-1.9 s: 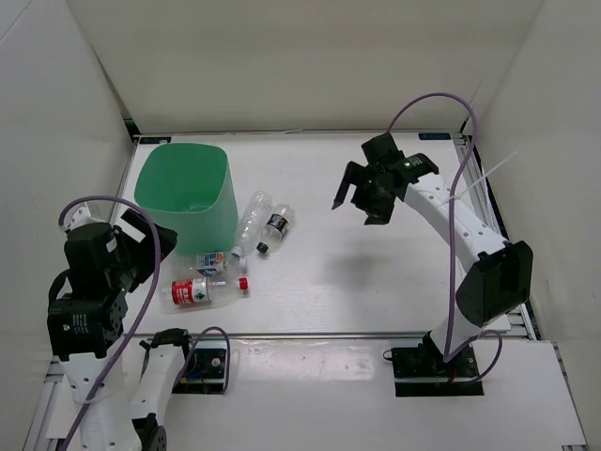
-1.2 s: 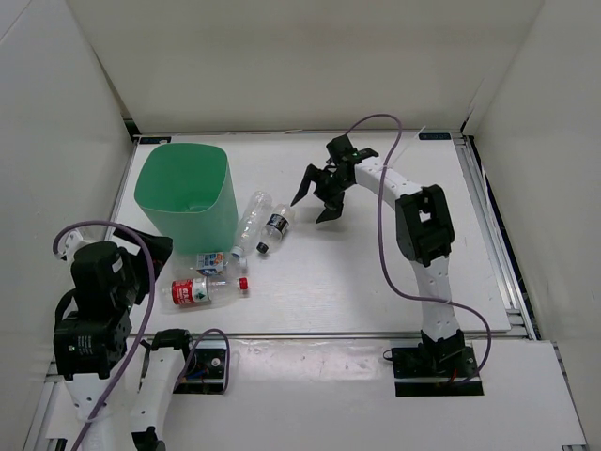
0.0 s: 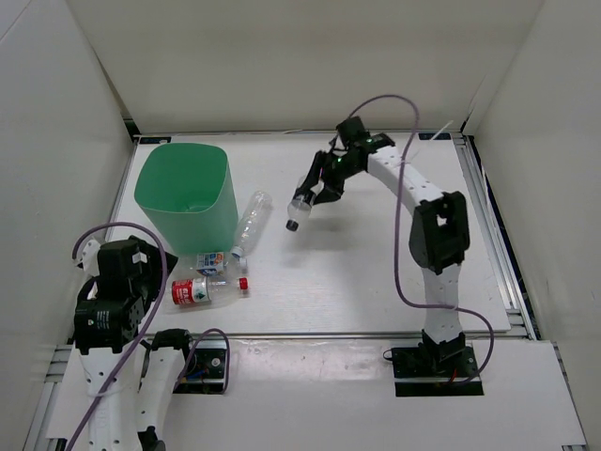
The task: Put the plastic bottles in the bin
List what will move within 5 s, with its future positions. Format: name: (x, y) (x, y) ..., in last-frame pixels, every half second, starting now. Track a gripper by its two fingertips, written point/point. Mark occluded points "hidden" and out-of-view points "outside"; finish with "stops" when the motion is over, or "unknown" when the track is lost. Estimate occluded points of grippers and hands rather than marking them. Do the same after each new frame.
small black-label bottle: (303, 200) (234, 119) (200, 201) (198, 205) hidden hidden hidden hidden hidden hidden hidden
red-label bottle: (202, 290) (202, 290) (202, 290) (202, 290) (203, 298) (170, 268) (124, 224) (169, 203) (200, 195) stops
clear unlabelled bottle: (251, 224) (251, 224) (251, 224) (251, 224) (251, 224) (251, 224) (251, 224) (251, 224) (251, 224) (256, 222) (280, 216)
robot's left gripper: (151, 289)/(171, 257) (156, 291)/(175, 259) (164, 291)/(185, 261) (183, 312)/(196, 280) (189, 313)/(199, 284) (161, 277)/(166, 257) (81, 208)/(94, 188) (117, 175)/(147, 149) (88, 186)/(122, 156) (109, 257)/(135, 224) (135, 285)/(148, 250)
robot's right gripper: (298, 195)/(311, 204) (232, 114)/(246, 116) (199, 144)/(231, 127) (255, 129)/(289, 118) (263, 156)/(295, 143) (266, 165)/(298, 151) (271, 170)/(303, 159) (287, 162)/(314, 167) (263, 197)/(285, 210) (239, 207)/(257, 221) (269, 212)/(280, 221)

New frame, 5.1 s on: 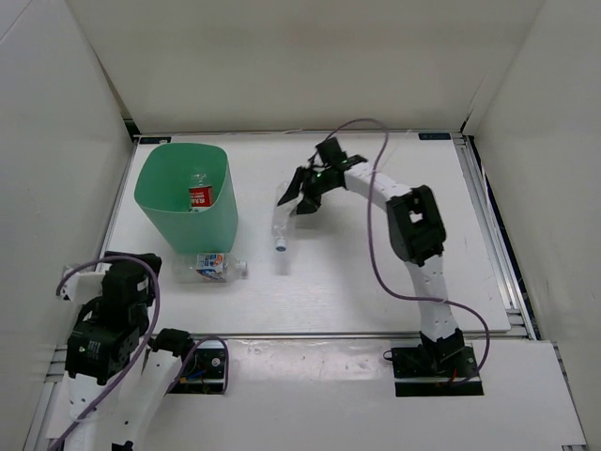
red-label bottle: (200, 195) (200, 195) (200, 195) (186, 197) stops
clear unlabelled bottle: (284, 215) (233, 114) (207, 167) hidden hidden hidden hidden hidden hidden hidden hidden
robot's left gripper: (141, 290)/(151, 255) (178, 302)/(183, 270) (191, 298)/(203, 267) (196, 295)/(203, 265) (195, 287)/(199, 258) (200, 282)/(201, 258) (199, 275)/(199, 266) (187, 296)/(190, 267) (196, 286)/(201, 259) (199, 280)/(200, 254) (200, 270)/(200, 258)
robot's right gripper: (278, 205)/(288, 214) (222, 103)/(232, 105) (191, 137)/(218, 128) (227, 143)/(257, 134) (252, 196)/(282, 185) (258, 201)/(286, 189) (257, 202)/(285, 191) (258, 205)/(286, 196) (258, 206)/(286, 196) (268, 205)/(295, 194) (276, 211)/(304, 201)

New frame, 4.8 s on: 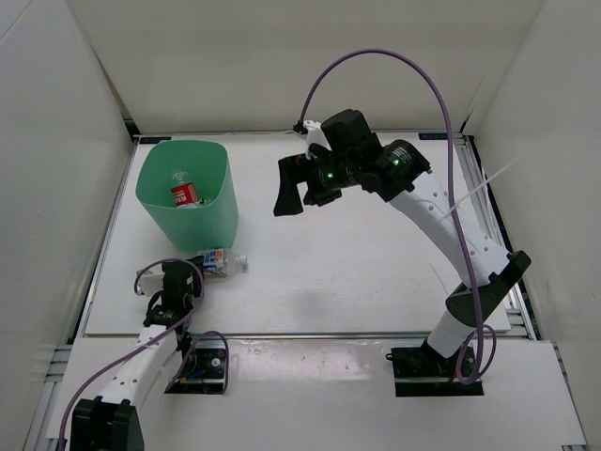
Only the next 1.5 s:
blue-and-white-label bottle: (209, 263) (212, 261) (184, 212) (167, 178)
robot's left gripper: (200, 274)/(199, 258) (206, 279)/(207, 265) (138, 234)/(142, 218) (131, 176)/(153, 154)

